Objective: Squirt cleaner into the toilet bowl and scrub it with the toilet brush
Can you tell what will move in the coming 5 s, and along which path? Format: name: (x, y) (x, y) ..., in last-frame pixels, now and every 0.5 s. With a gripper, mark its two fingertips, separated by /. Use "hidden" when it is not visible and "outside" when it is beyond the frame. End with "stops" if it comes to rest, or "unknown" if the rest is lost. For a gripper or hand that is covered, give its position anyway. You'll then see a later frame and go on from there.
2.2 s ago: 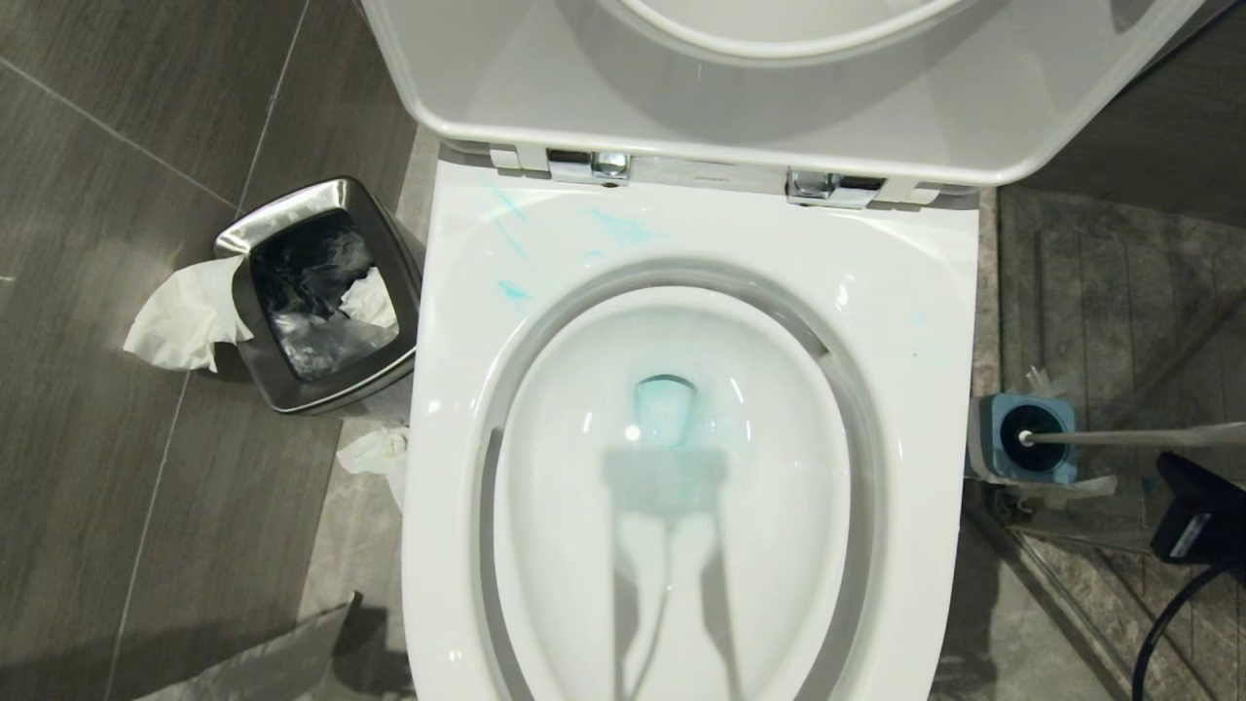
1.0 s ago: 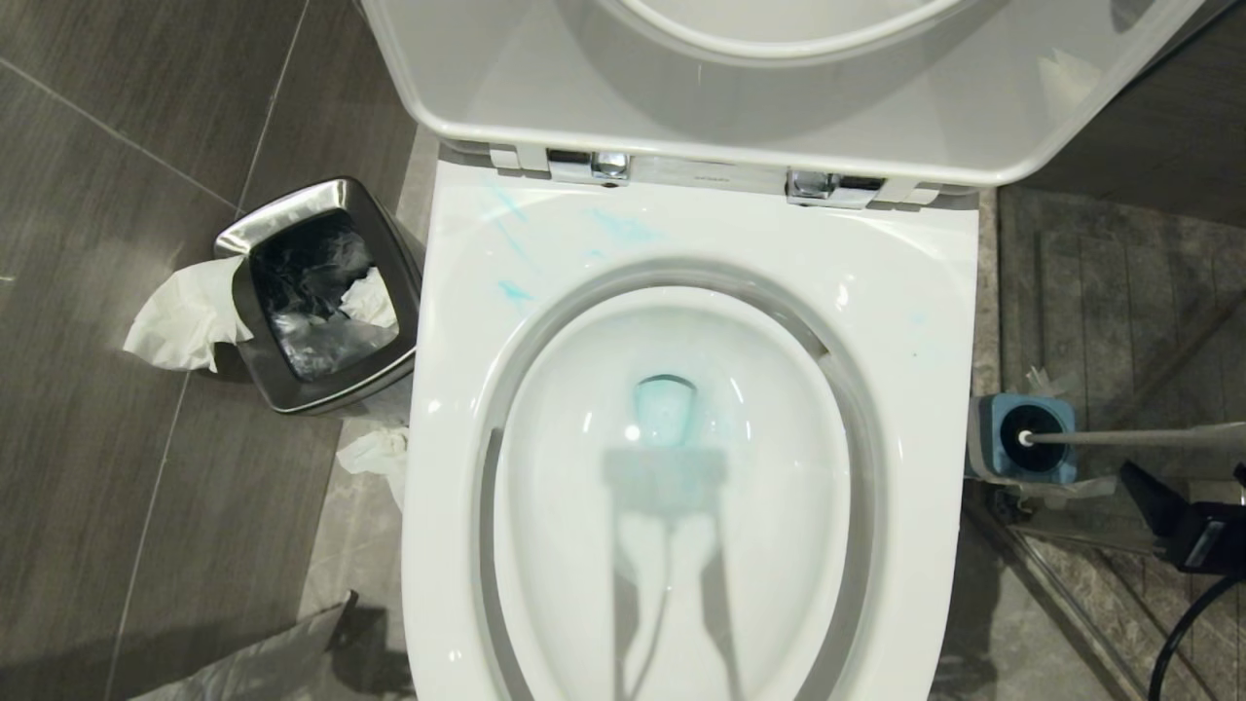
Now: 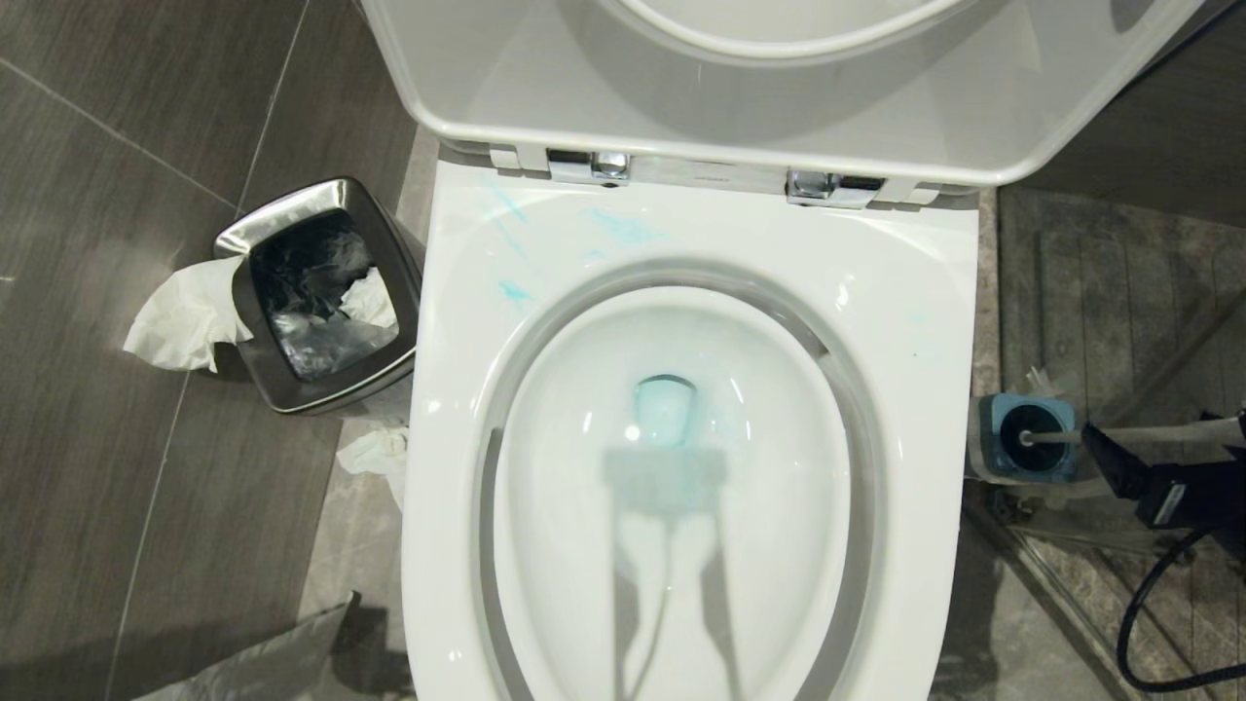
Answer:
toilet brush with white handle and dark bristles: (1125, 434) (1125, 426) (1125, 421) (1126, 417) (1127, 408) (1123, 403) (1120, 397) (1124, 364) (1133, 331) (1130, 318) (1133, 306)
black robot gripper: (1083, 426)/(1205, 413) (1091, 404)/(1211, 389) (1100, 389)/(1207, 380) (1127, 390)/(1181, 384) (1137, 391)/(1160, 384) outside outside outside outside outside outside

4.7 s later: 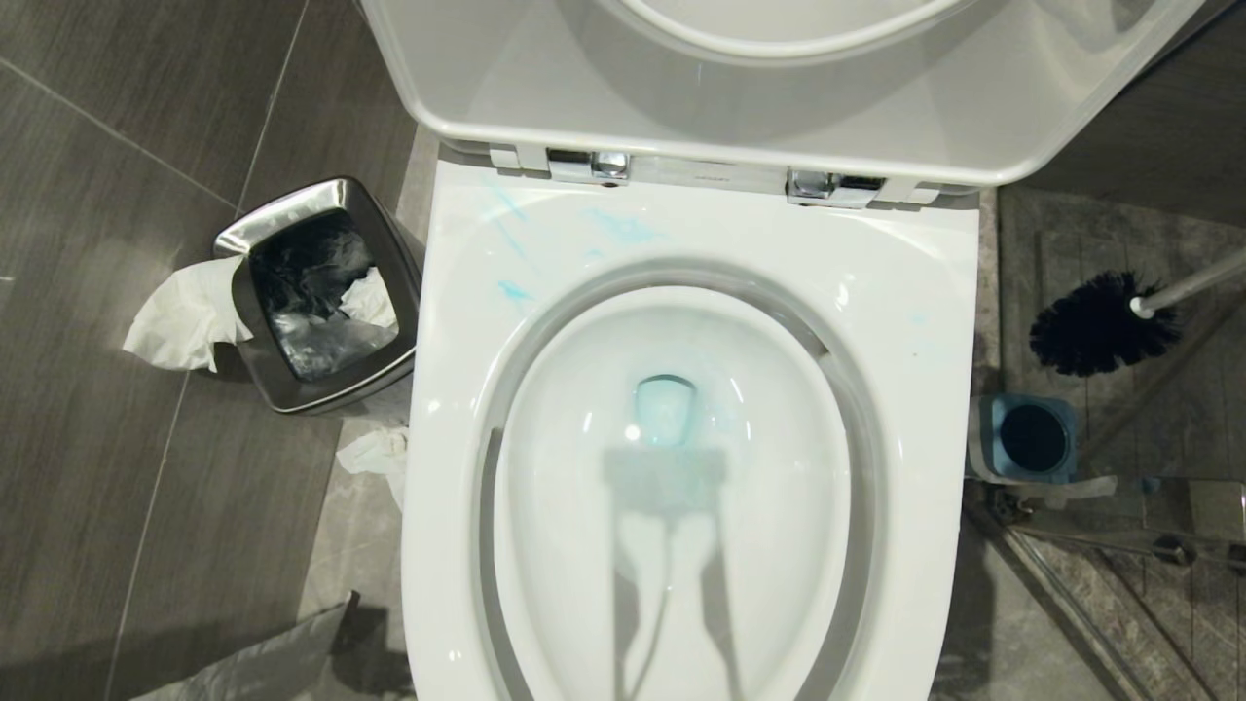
toilet brush with white handle and dark bristles: (1129, 312) (1137, 302) (1139, 310) (1139, 339) (1135, 364) (1128, 390) (1103, 375) (1042, 318) (981, 261) (860, 271) (769, 258)
black robot gripper: outside outside outside outside outside outside outside outside (1038, 173)/(1075, 166) (891, 184)/(931, 180) (767, 198)/(807, 198)

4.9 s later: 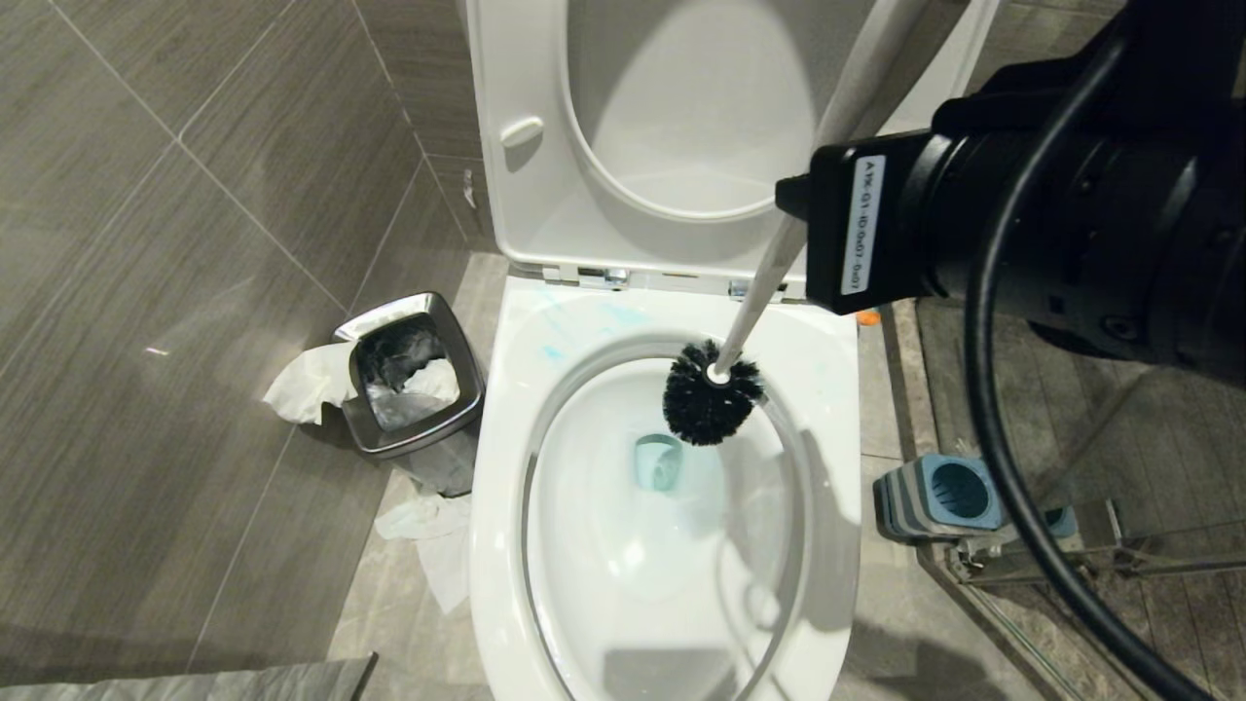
toilet brush with white handle and dark bristles: (779, 257) (706, 263) (672, 331) (680, 401) (660, 428) (665, 412) (683, 370) (688, 354) (682, 369) (674, 396) (696, 381)
black robot gripper: (777, 193)/(818, 193) (702, 231)/(739, 231) (648, 317)/(685, 317) (659, 380)/(692, 380) (642, 419)/(670, 419) (651, 399)/(676, 399) (669, 349)/(697, 349) (671, 329)/(704, 329) (662, 347)/(697, 347) (658, 382)/(687, 382) (682, 360)/(710, 360)

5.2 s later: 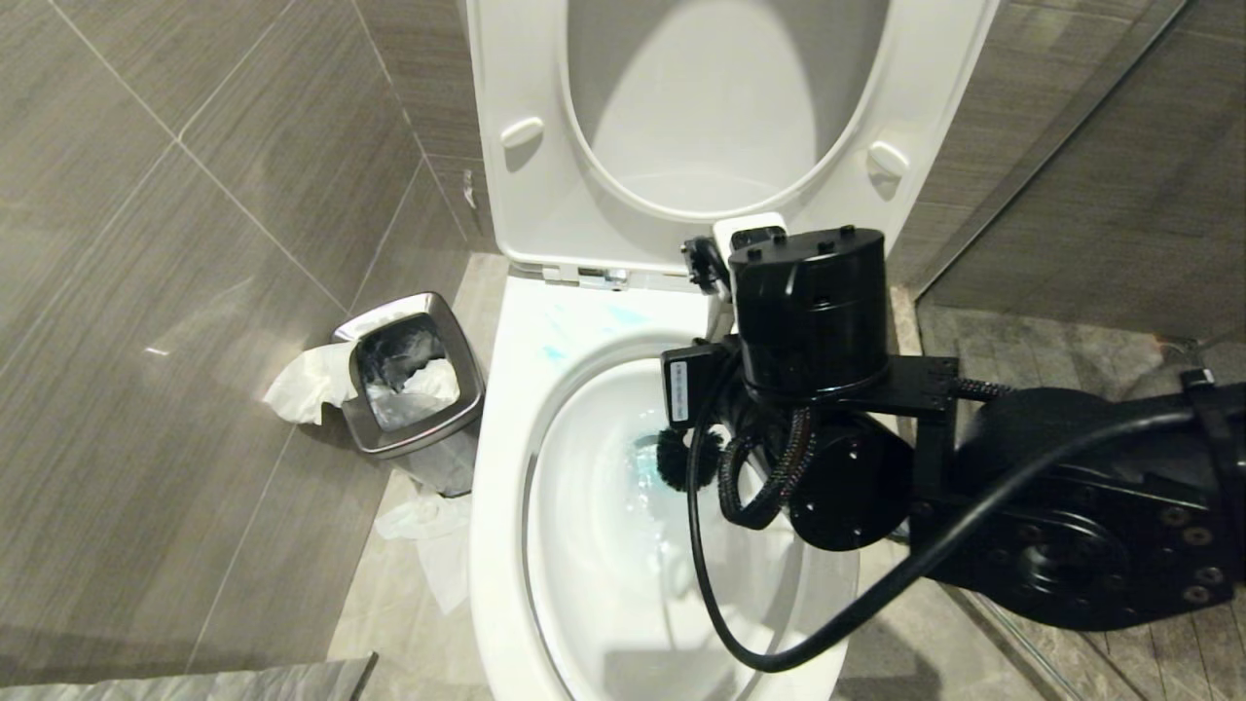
toilet brush with white handle and dark bristles: (711, 366) (736, 346) (689, 361) (636, 378) (643, 405) (708, 414) (762, 369) (672, 341) (586, 385) (624, 421) (718, 387)
black robot gripper: (697, 341)/(726, 341) (721, 324)/(752, 324) (671, 335)/(702, 335) (616, 348)/(647, 348) (621, 380)/(655, 377) (686, 396)/(723, 391) (745, 348)/(781, 348) (655, 317)/(688, 317) (560, 366)/(595, 364) (602, 414)/(640, 409) (700, 369)/(738, 368)

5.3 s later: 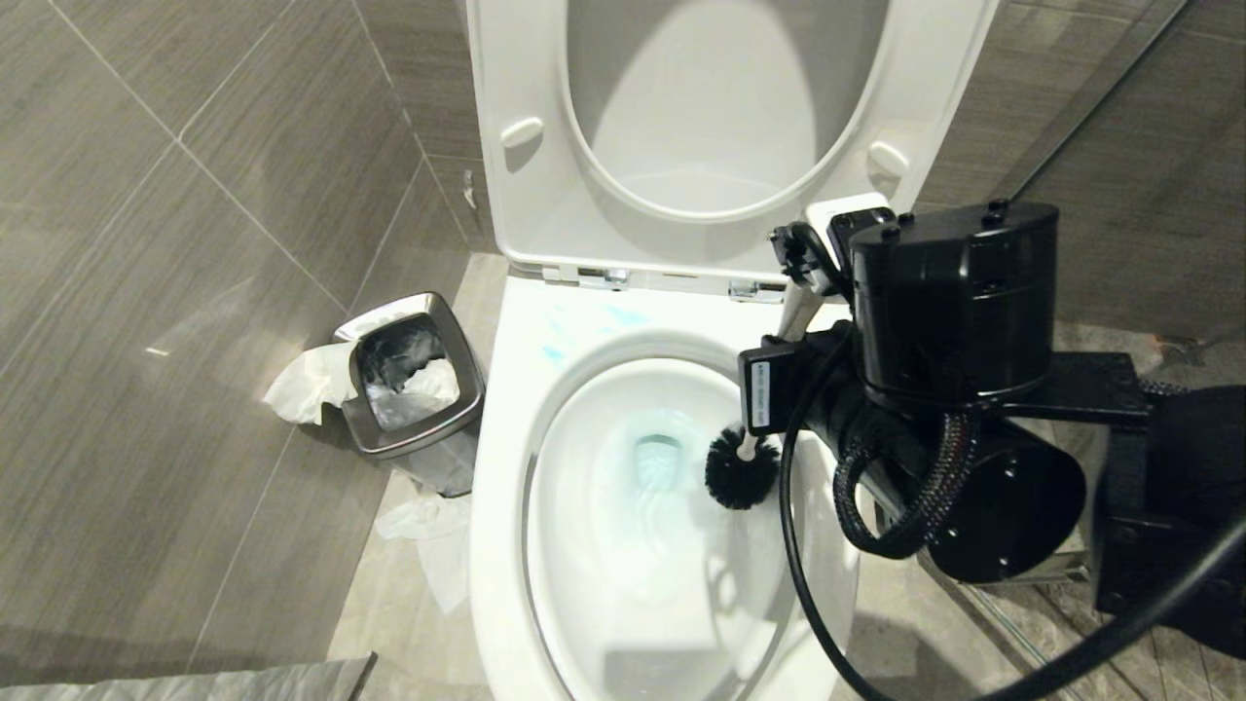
toilet brush with white handle and dark bristles: (781, 364) (706, 330) (617, 382) (659, 423) (706, 417) (670, 396) (659, 393) (697, 350) (785, 272) (890, 250) (1031, 259)
black robot gripper: (765, 339)/(802, 341) (696, 303)/(725, 303) (600, 369)/(631, 367) (637, 407)/(673, 402) (684, 397)/(721, 393) (652, 382)/(683, 381) (645, 382)/(673, 382) (686, 332)/(717, 332) (797, 229)/(833, 228) (950, 132)/(989, 127) (1123, 117)/(1161, 111)

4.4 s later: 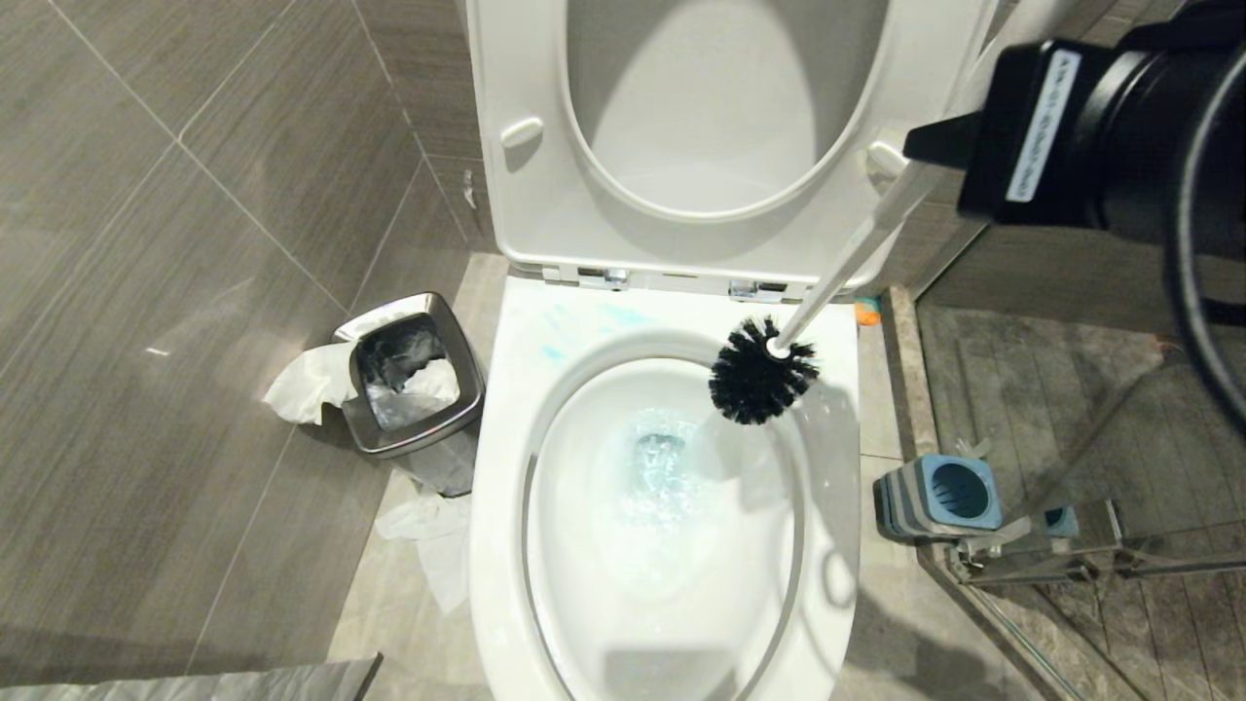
toilet brush with white handle and dark bristles: (857, 253) (1017, 243) (1080, 323) (1102, 408) (1101, 425) (1087, 437) (1058, 443) (1031, 449) (1016, 463) (1018, 473) (1015, 475)
black robot gripper: (905, 144)/(944, 140) (1117, 94)/(1156, 88) (1141, 214)/(1177, 208) (1141, 339)/(1172, 333) (1140, 373)/(1169, 365) (1122, 397)/(1150, 387) (1085, 408)/(1110, 399) (1049, 421)/(1070, 413) (1018, 450)/(1037, 442) (1012, 461)/(1035, 454) (1010, 461)/(1049, 454)

